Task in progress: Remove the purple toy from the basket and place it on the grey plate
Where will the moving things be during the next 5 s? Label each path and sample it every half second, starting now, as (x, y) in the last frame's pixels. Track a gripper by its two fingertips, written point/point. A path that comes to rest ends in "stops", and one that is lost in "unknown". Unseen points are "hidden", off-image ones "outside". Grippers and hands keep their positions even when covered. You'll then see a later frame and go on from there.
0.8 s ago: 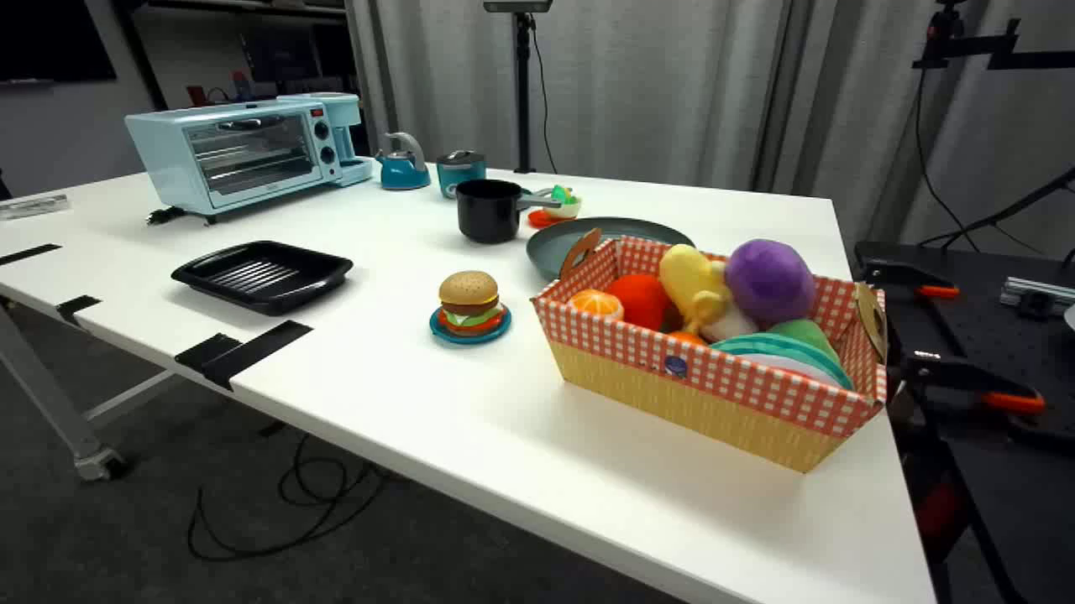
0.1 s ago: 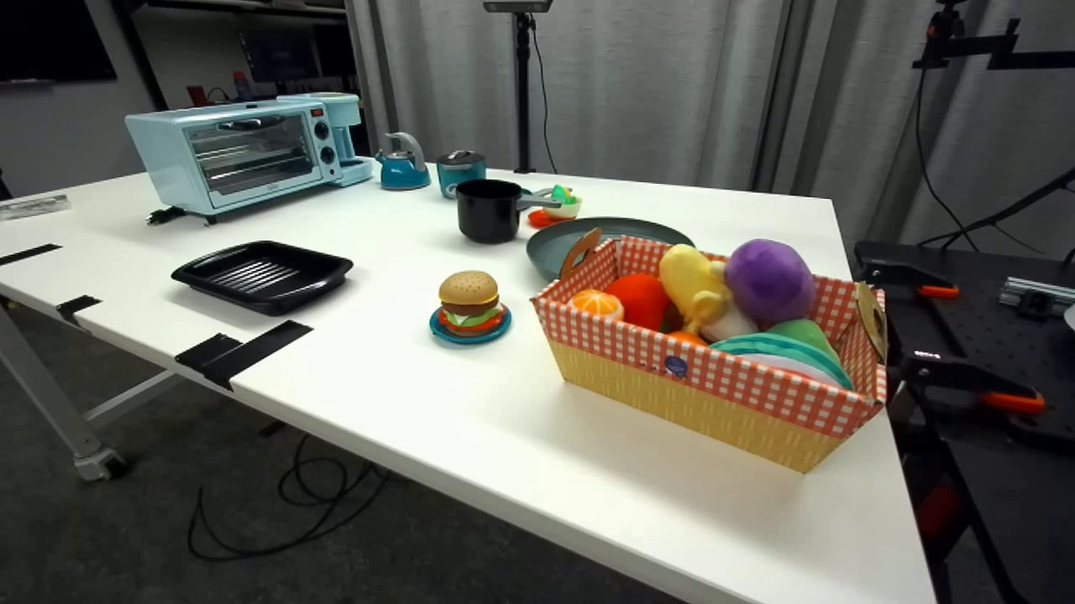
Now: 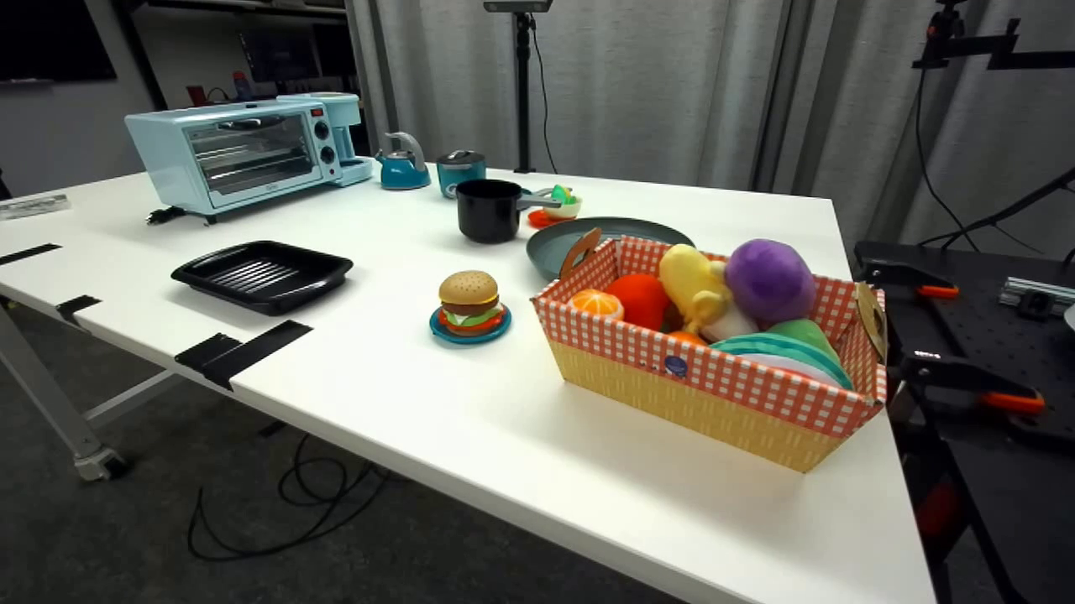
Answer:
gripper: outside outside outside outside outside (789, 12)/(783, 11) (784, 103)/(786, 122) (777, 177)/(778, 210) (768, 220)/(765, 257) (754, 249)/(745, 286) (751, 266)/(744, 287)

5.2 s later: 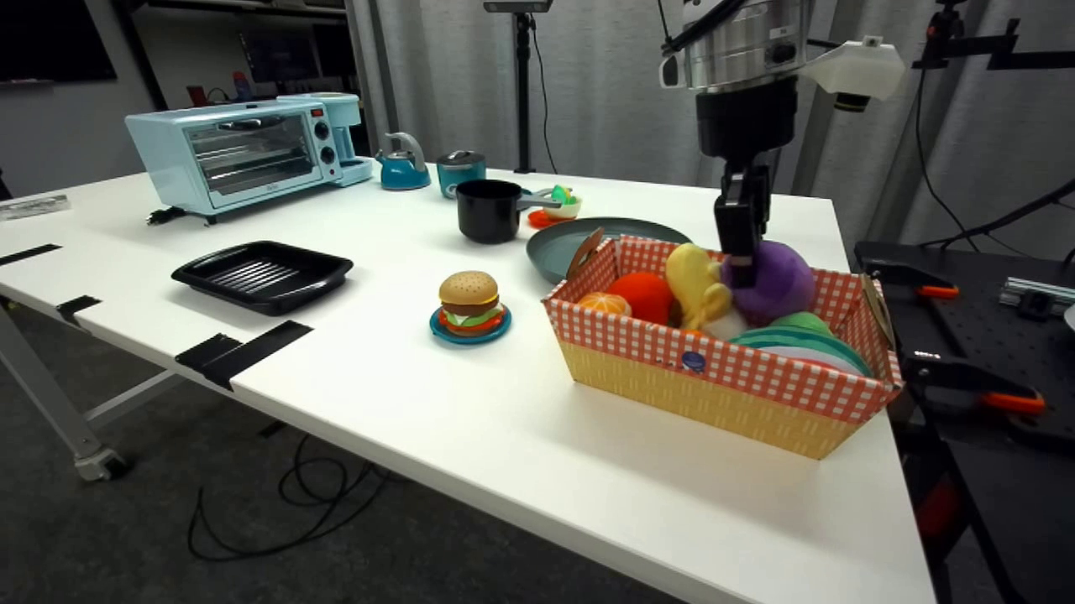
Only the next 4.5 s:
purple plush toy: (768, 282) (756, 221) (729, 155) (686, 115) (657, 147) (632, 176) (624, 177) (610, 191) (584, 225) (571, 243)
gripper: (750, 270)/(745, 284) (742, 248)/(737, 256) (713, 134)/(706, 139) (673, 104)/(664, 107) (646, 144)/(638, 148) (622, 170)/(615, 176) (616, 167)/(606, 177) (615, 147)/(591, 172) stops

